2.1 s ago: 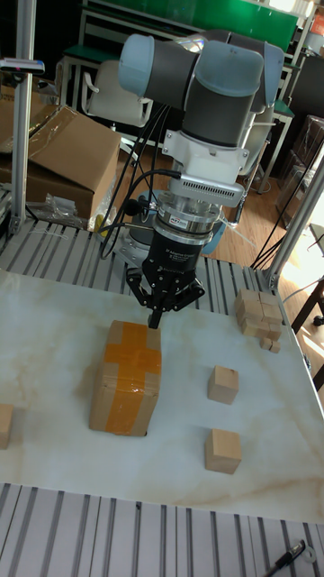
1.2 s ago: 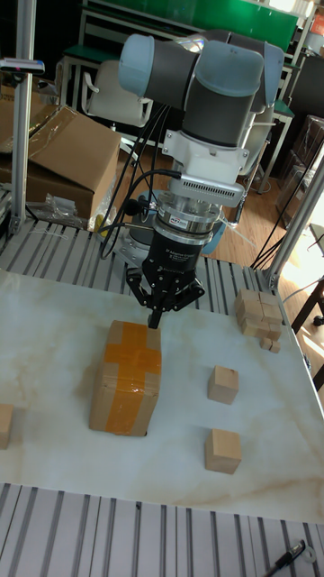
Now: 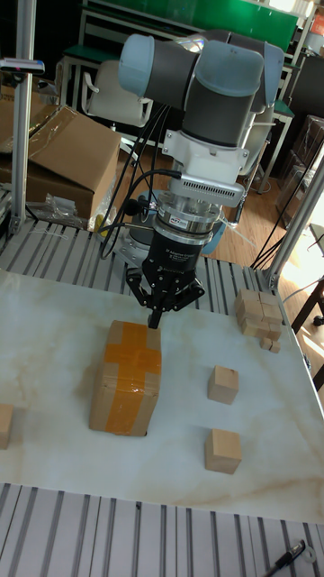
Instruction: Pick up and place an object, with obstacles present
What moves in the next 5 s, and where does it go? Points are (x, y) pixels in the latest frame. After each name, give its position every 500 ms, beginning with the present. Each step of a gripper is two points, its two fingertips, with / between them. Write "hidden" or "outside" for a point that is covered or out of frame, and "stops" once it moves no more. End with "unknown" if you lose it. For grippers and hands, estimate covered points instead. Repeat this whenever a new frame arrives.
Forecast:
black two-finger gripper: (151, 327)/(154, 328) (151, 327)/(154, 328) (150, 327)/(154, 328) (154, 328)/(158, 328) (160, 329)/(164, 330) (152, 327)/(168, 330) (138, 325)/(176, 330) (137, 324)/(175, 330) (137, 324)/(174, 329) stops

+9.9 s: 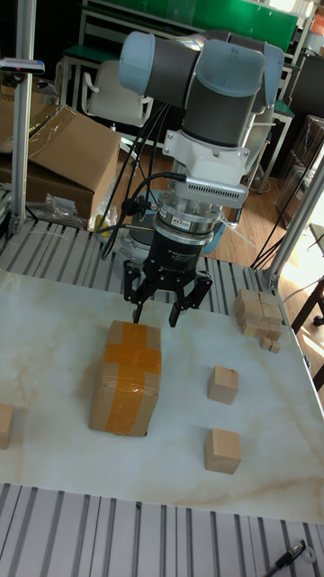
black two-finger gripper: (136, 322)/(172, 326) (136, 322)/(172, 326) (136, 322)/(172, 325) (136, 321)/(172, 325) (137, 321)/(171, 324) (137, 320)/(171, 324) (138, 320)/(170, 323) (144, 322)/(177, 325) (159, 330)/(194, 331) (175, 338)/(211, 337) (184, 342)/(222, 340)

